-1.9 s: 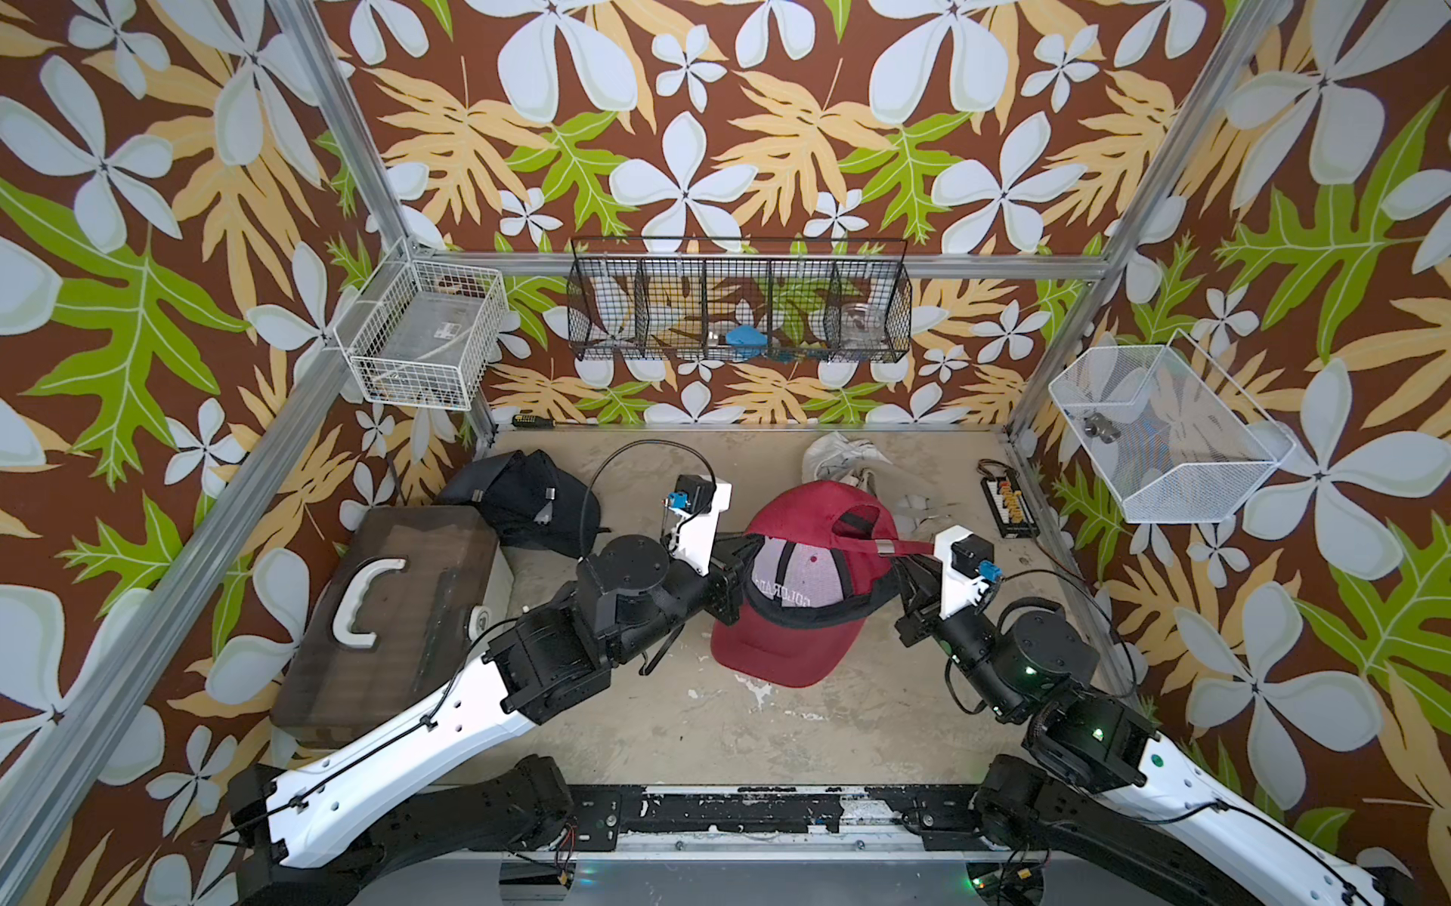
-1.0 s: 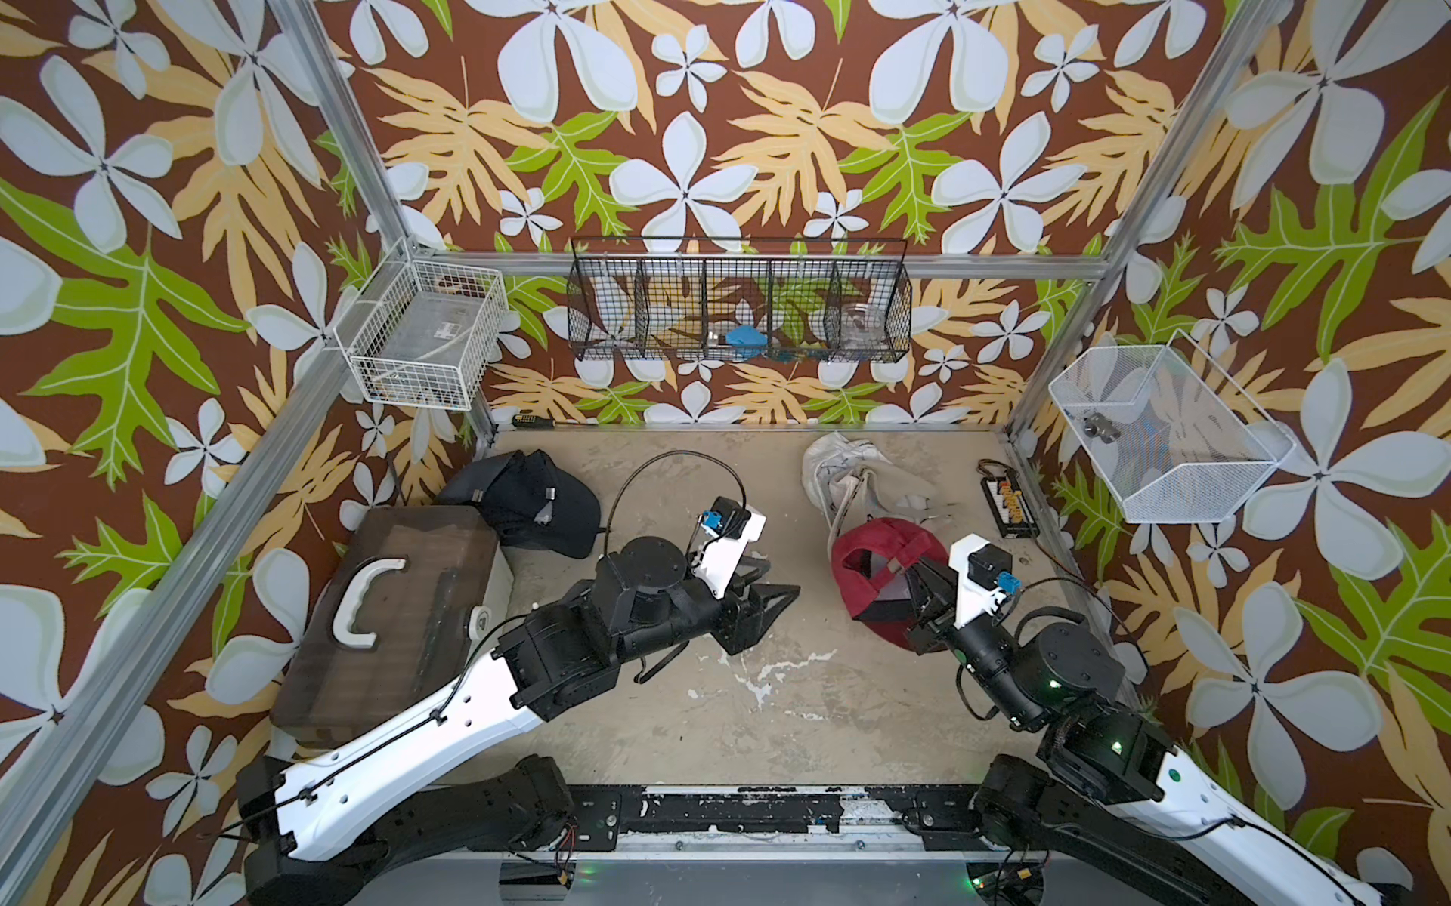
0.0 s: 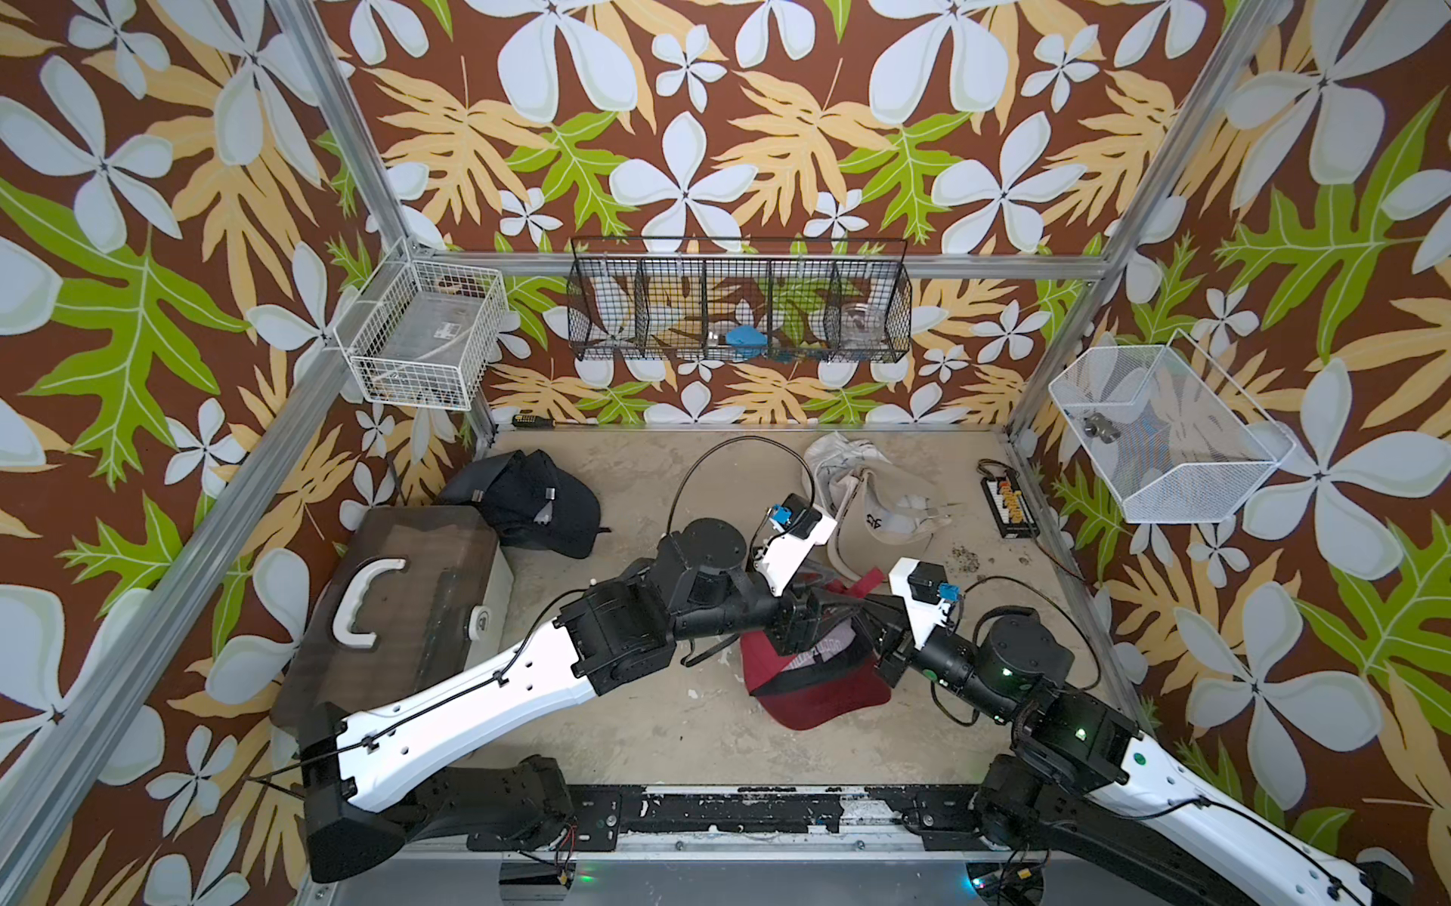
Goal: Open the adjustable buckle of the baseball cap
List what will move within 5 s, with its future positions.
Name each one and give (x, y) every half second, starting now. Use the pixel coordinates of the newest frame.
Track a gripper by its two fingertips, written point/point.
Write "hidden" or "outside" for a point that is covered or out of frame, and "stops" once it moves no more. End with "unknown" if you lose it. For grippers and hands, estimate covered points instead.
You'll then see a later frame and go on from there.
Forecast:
red baseball cap: (816, 652) (818, 649) (820, 647) (825, 641) (833, 633) stops
robot's left gripper: (836, 576)/(861, 606) (853, 581)/(878, 612) (872, 594)/(882, 605) (870, 600)/(871, 602) (863, 604)/(864, 606) (854, 609)/(856, 611) (849, 608)/(850, 610) (838, 608)/(845, 616) (828, 608)/(840, 623) (837, 606)/(854, 628) (850, 612)/(855, 619)

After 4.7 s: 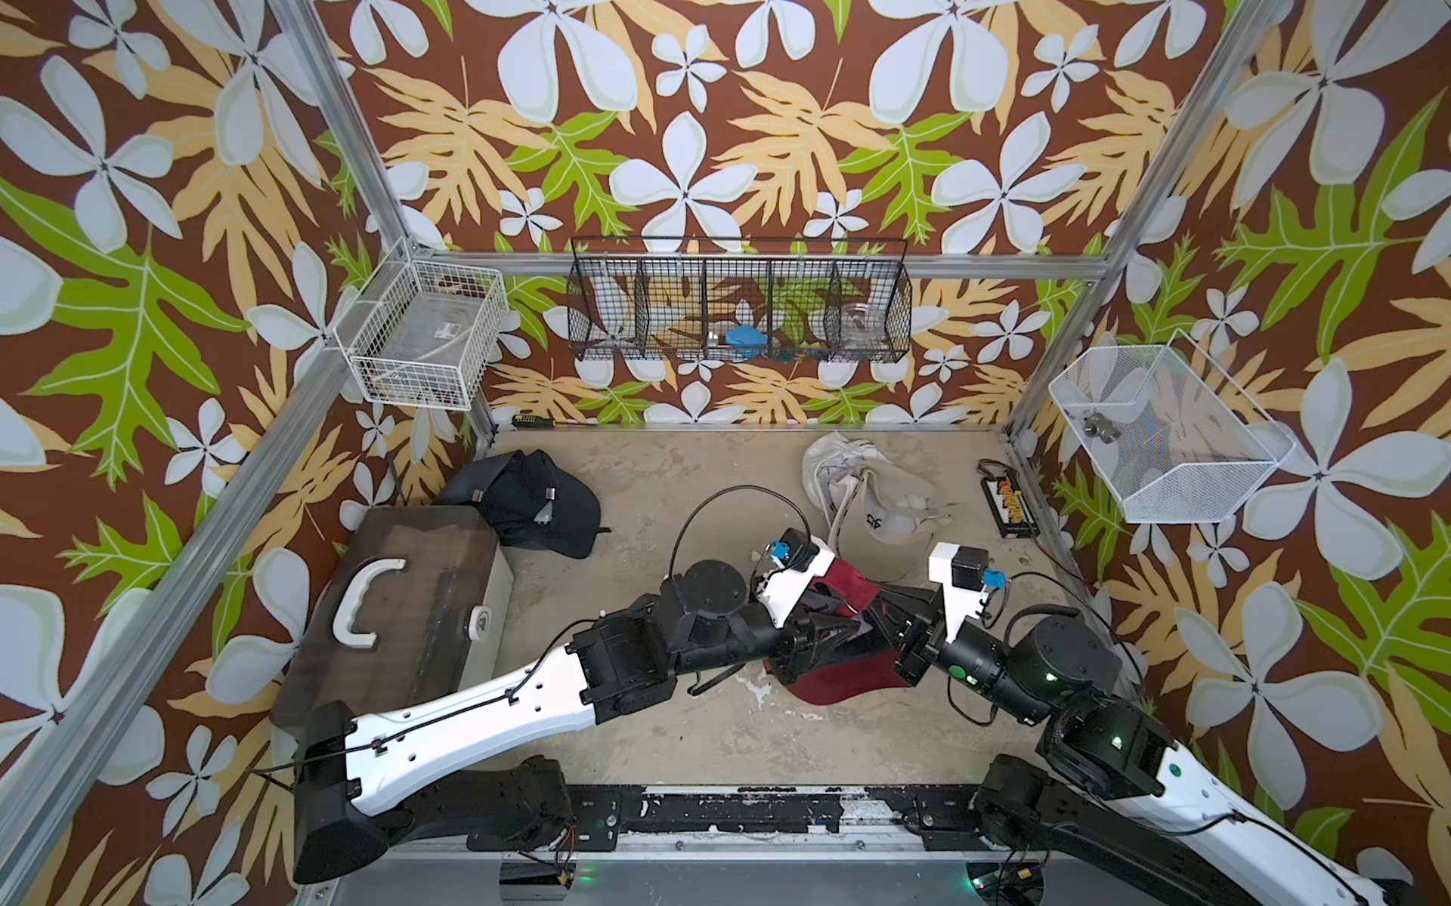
red baseball cap: (843, 632) (839, 642) (840, 653) (841, 664) (842, 669) (843, 670) (843, 670) (845, 661) (851, 652) (856, 639) (853, 633)
robot's left gripper: (841, 605)/(858, 626) (853, 615)/(855, 617) (855, 625)/(857, 627) (857, 631)/(858, 633) (862, 634)/(863, 636) (867, 636)/(868, 638) (867, 640)/(868, 642) (864, 645)/(865, 647) (858, 651)/(859, 653) (851, 656)/(852, 657) (839, 651)/(840, 653)
robot's right gripper: (854, 588)/(855, 587) (856, 588)/(857, 587) (864, 585)/(865, 584) (860, 602)/(867, 594) (854, 620)/(866, 601) (853, 626)/(863, 608) (864, 619)/(867, 613) (870, 608)/(872, 605) (874, 600)/(876, 597) (880, 588)/(881, 586) (881, 580)/(883, 577)

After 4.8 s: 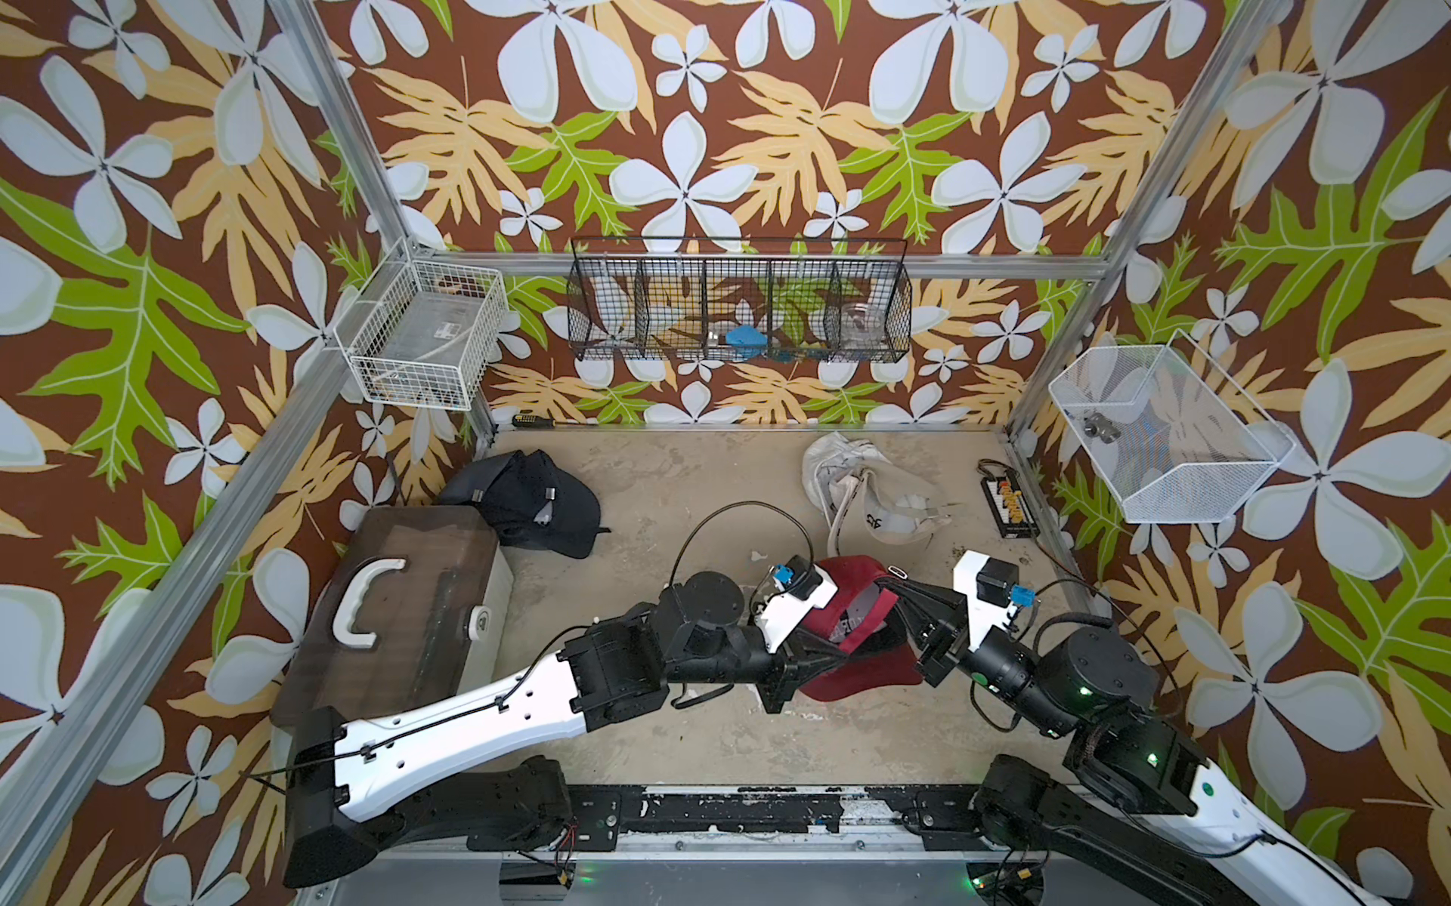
red baseball cap: (857, 630) (848, 636) (825, 659) (812, 657) (777, 605) (709, 555) (662, 502) (636, 482) (613, 495) (589, 514) (596, 516)
robot's left gripper: (845, 656)/(846, 658) (824, 636)/(826, 638) (810, 613)/(812, 614) (788, 587)/(790, 588) (750, 525)/(752, 526) (718, 474)/(720, 475) (669, 422)/(671, 422) (634, 388)/(636, 388) (594, 402)/(596, 402) (517, 436)/(564, 421) (511, 422)/(570, 403)
robot's right gripper: (881, 582)/(883, 580) (876, 581)/(878, 579) (867, 593)/(869, 591) (859, 605)/(861, 603) (853, 612)/(858, 607) (872, 608)/(894, 591) (895, 611)/(920, 593) stops

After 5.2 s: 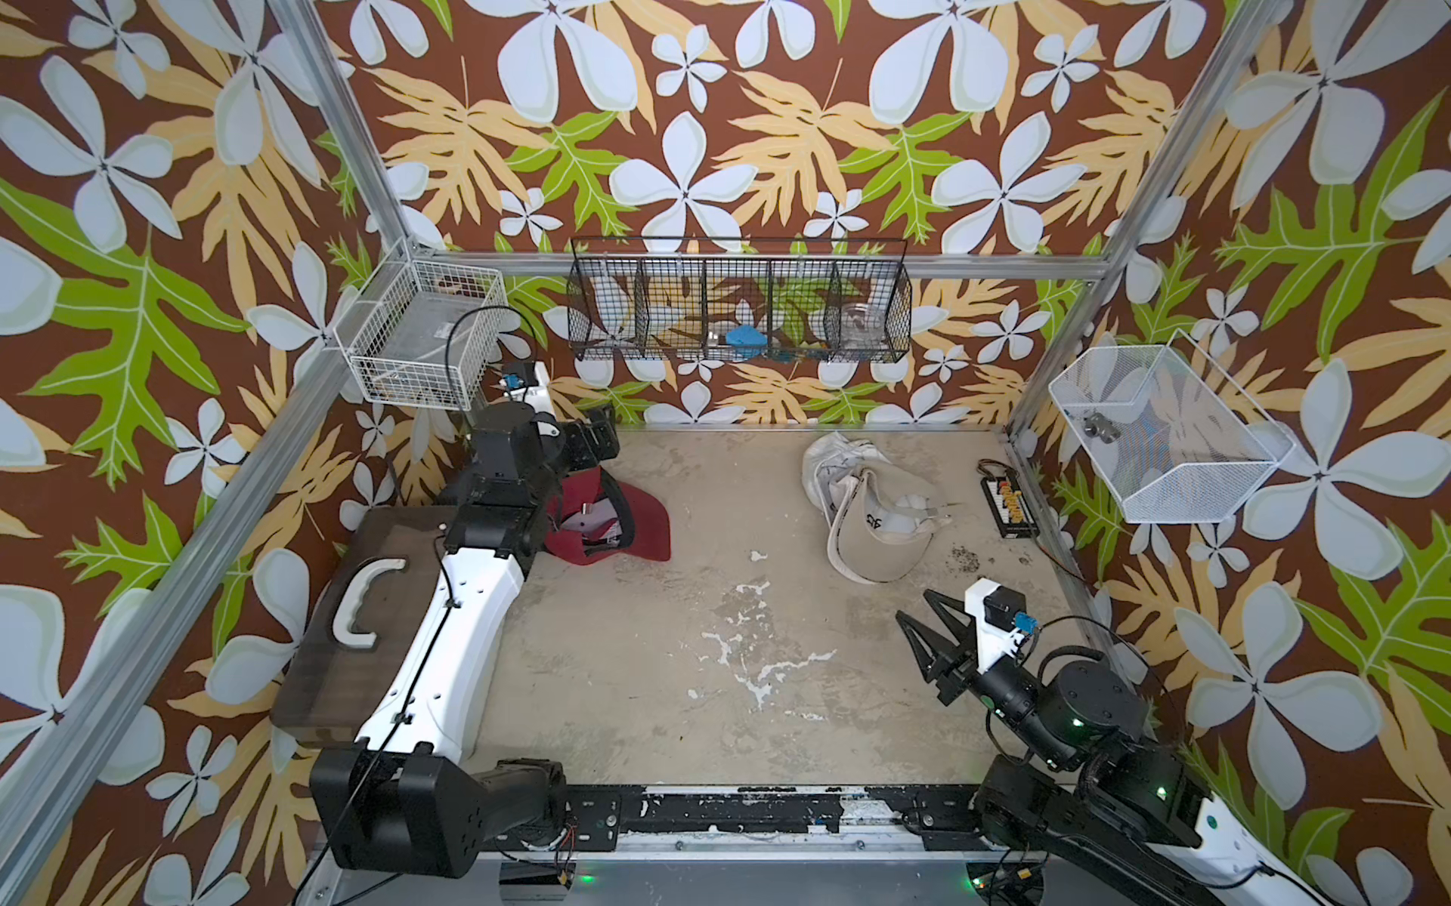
robot's left gripper: (552, 419)/(611, 408) (661, 431)/(712, 437) (755, 447)/(794, 461) (807, 469)/(841, 484) (844, 475)/(874, 490) (866, 478)/(893, 491) (863, 482)/(890, 494) (856, 478)/(883, 489) (864, 490)/(879, 497) (869, 498)/(872, 499) (862, 487)/(865, 489)
robot's right gripper: (897, 614)/(923, 595) (919, 605)/(949, 589) (953, 598)/(986, 588) (957, 597)/(990, 588) stops

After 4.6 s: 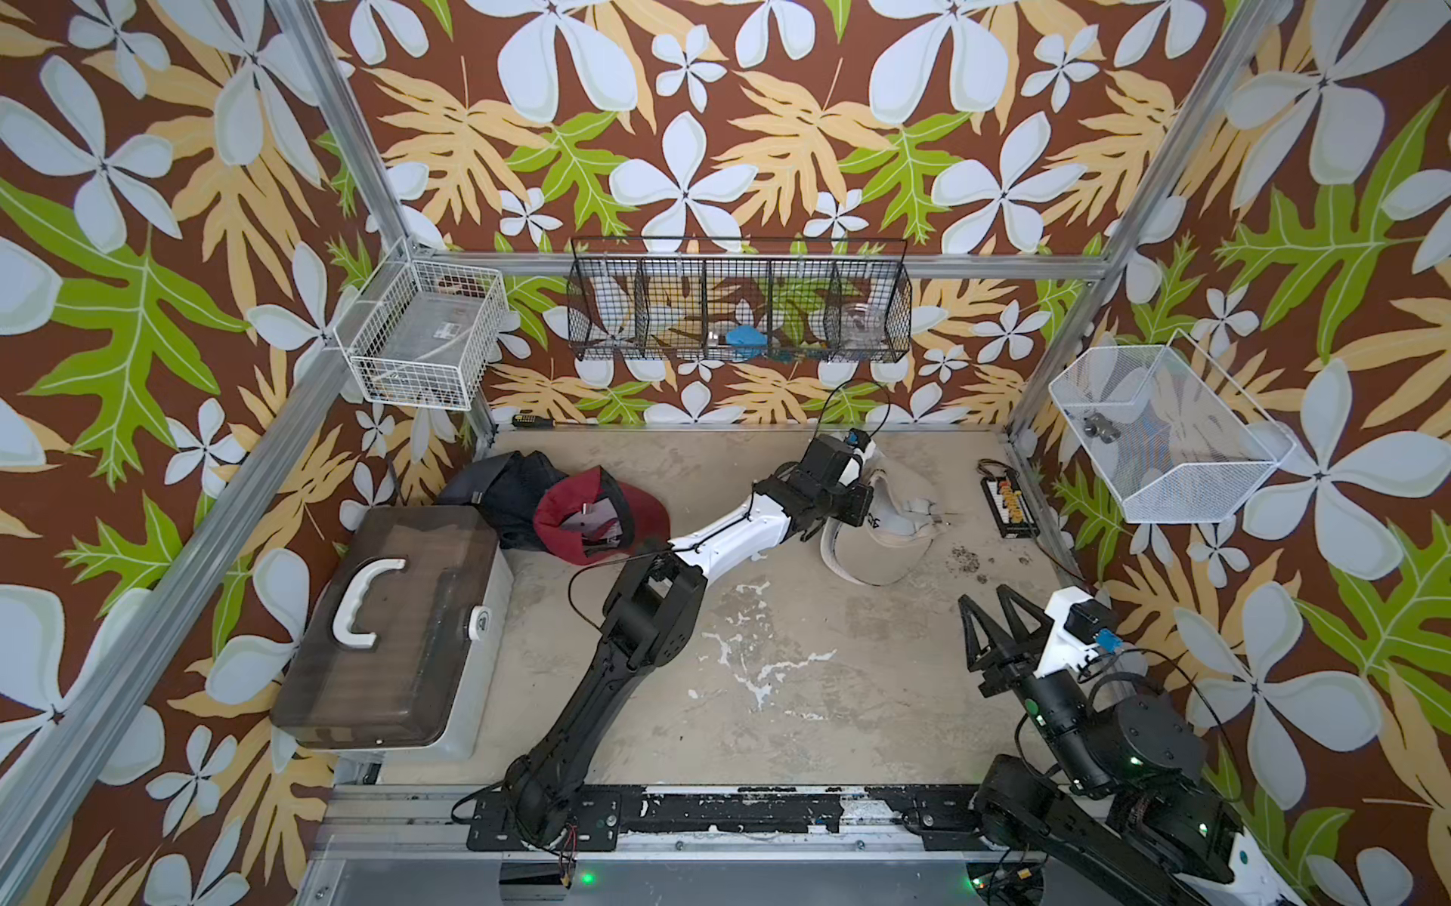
beige cap with black lettering: (877, 523) (857, 523) (837, 523) (798, 535) (769, 546) (769, 556) (770, 567) (771, 574) stops
robot's left gripper: (870, 497)/(873, 498) (856, 487)/(860, 489) (818, 494)/(822, 496) (776, 507)/(779, 509) (738, 527)/(742, 530) (723, 537)/(727, 539) (721, 552)/(725, 555) (725, 558)/(728, 560) stops
robot's right gripper: (961, 597)/(996, 588) (964, 596)/(1000, 588) (963, 594)/(1000, 587) (948, 592)/(991, 585) (902, 580)/(942, 571) (901, 552)/(927, 557) (881, 549)/(889, 551) (874, 549)/(881, 552) (866, 547)/(872, 549) (863, 554)/(870, 555) (862, 559)/(868, 560)

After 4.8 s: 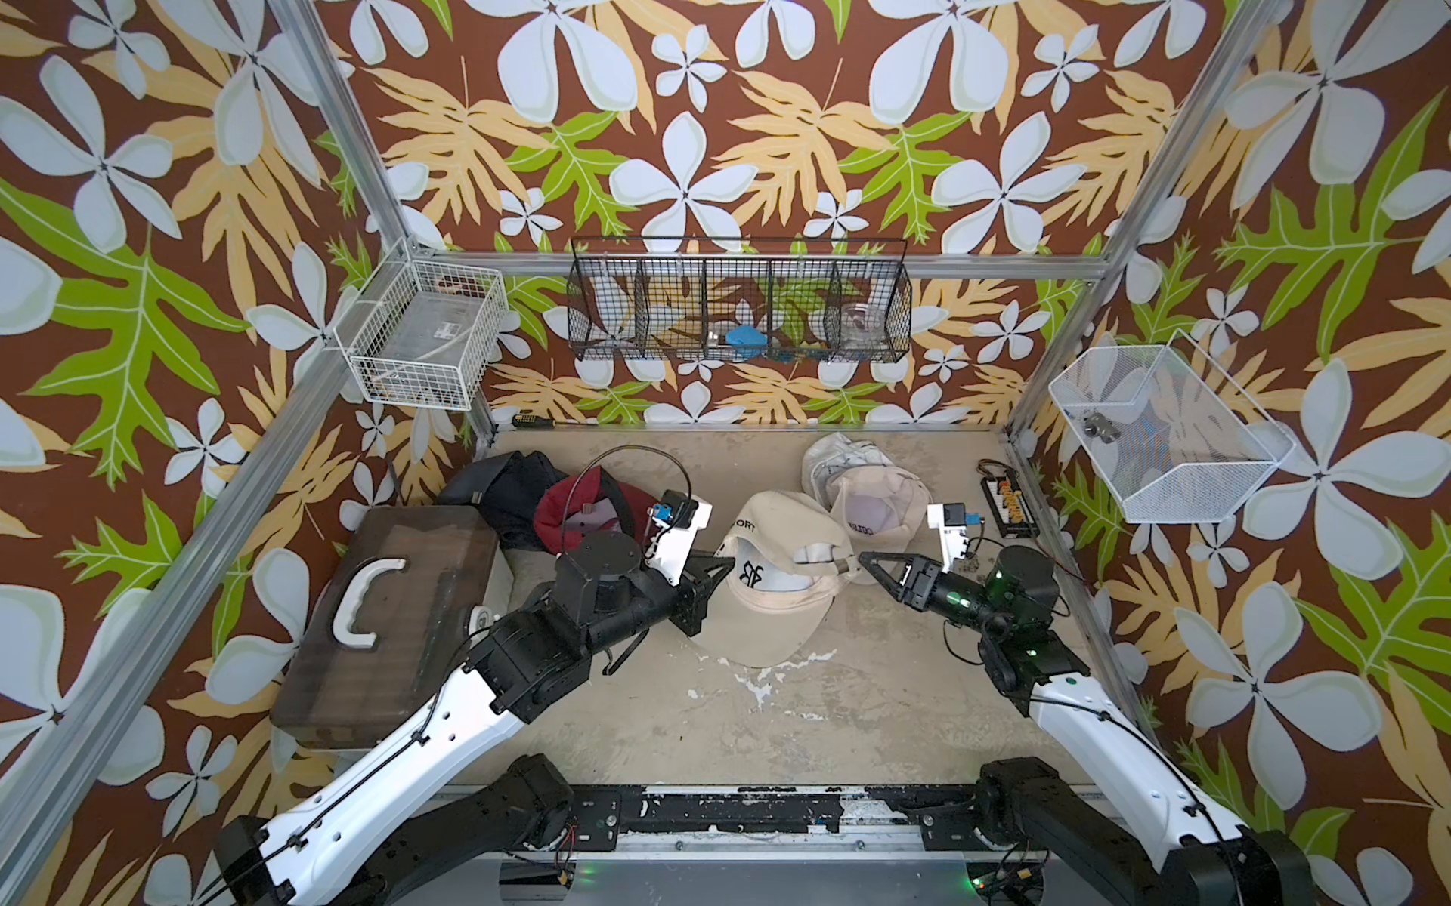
beige cap with black lettering: (773, 578) (779, 592) (785, 606) (797, 620) (810, 634) (823, 648) (809, 612) (803, 582) stops
robot's left gripper: (730, 560)/(734, 562) (731, 564)/(734, 566) (746, 592)/(749, 594) (782, 623)/(785, 625) (795, 650)/(798, 653) (782, 635)/(785, 638) (760, 603)/(764, 605) (755, 574)/(759, 576) stops
robot's right gripper: (862, 557)/(869, 559) (865, 560)/(866, 560) (860, 540)/(860, 540) (829, 529)/(829, 529) (819, 508)/(819, 508) (832, 530)/(845, 521) (881, 560)/(907, 544) (884, 590)/(912, 570) (859, 590)/(892, 565) (845, 580)/(880, 554) (854, 567)/(881, 550)

